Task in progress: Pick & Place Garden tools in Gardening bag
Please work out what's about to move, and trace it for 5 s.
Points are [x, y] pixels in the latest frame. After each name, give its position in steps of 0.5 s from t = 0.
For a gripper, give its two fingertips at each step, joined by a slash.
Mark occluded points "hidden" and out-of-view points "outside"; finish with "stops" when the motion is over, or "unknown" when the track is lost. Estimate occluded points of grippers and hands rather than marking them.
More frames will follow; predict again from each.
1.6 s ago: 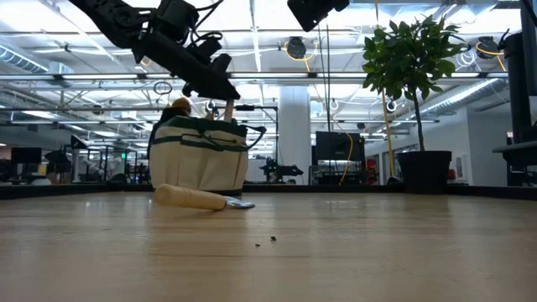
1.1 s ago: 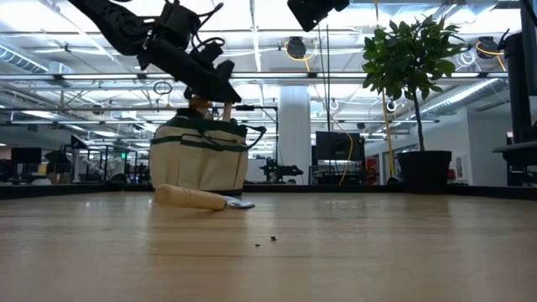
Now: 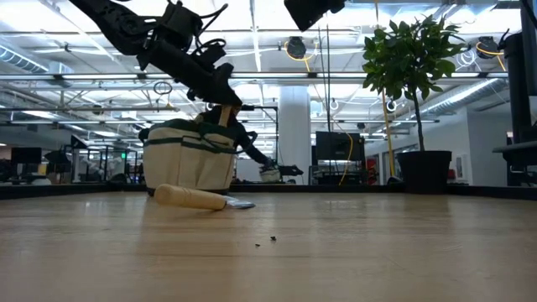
robot's left gripper: [238, 104]/[240, 104] [237, 114]/[240, 113] [235, 110]/[238, 109] [227, 96]/[233, 96] [214, 55]/[216, 49] [191, 51]/[184, 42] [193, 65]/[179, 60] [229, 95]/[220, 94] [213, 146]/[190, 162] [210, 157]/[186, 173] [206, 160]/[183, 176]
robot's right gripper: [291, 18]/[297, 14] [288, 17]/[294, 13] [288, 17]/[294, 13] [288, 17]/[294, 13] [288, 17]/[294, 13] [287, 28]/[293, 24] [289, 14]/[293, 17] [329, 14]/[329, 21] [358, 14]/[356, 22] stops

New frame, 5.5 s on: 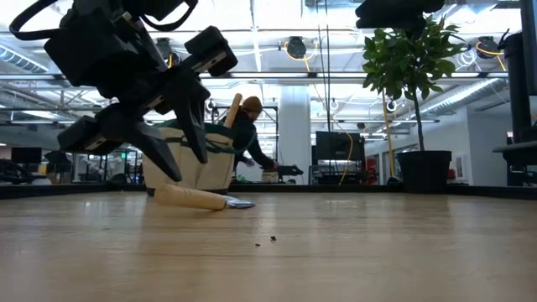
wooden-handled metal hand fork: [205, 199] [206, 199] [208, 199] [228, 160] [244, 69] [227, 46] [219, 71] [228, 92] [229, 103] [230, 113] [215, 128]
robot's left gripper: [205, 161]/[181, 177] [220, 195]/[198, 210] [204, 207]/[190, 215] [225, 184]/[215, 191] [259, 52]/[259, 55] [224, 24]/[228, 23] [223, 57]/[227, 55] [230, 75]/[235, 74] [231, 87]/[235, 86] [234, 100]/[237, 99] [221, 118]/[224, 118]

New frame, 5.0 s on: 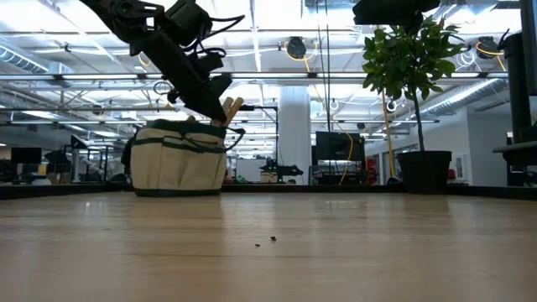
robot's left gripper: [221, 118]/[224, 118] [219, 117]/[227, 118] [210, 63]/[218, 59] [164, 33]/[168, 21] [149, 10]/outside [155, 14]/outside [145, 23]/[133, 2] [133, 44]/[121, 25] [132, 52]/[120, 36] [133, 78]/[120, 62] [134, 84]/[123, 69]
robot's right gripper: [354, 9]/[354, 18] [354, 9]/[354, 18] [355, 10]/[354, 18] [377, 15]/[376, 22] [405, 16]/[403, 24] [430, 32]/[423, 43] outside/[445, 14] [453, 22]/[443, 36] [455, 28]/[444, 42] [457, 30]/[446, 43] [444, 60]/[437, 69]

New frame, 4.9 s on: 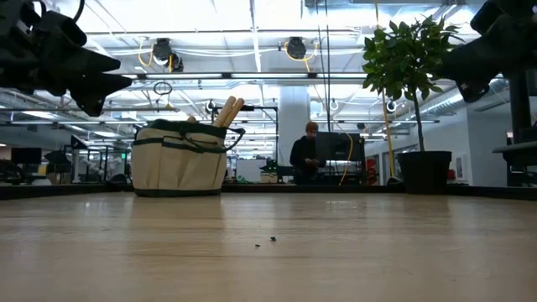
robot's left gripper: [132, 82]/[120, 66] [137, 87]/[129, 74] stops
robot's right gripper: [444, 54]/[437, 64] [444, 92]/[438, 101] stops

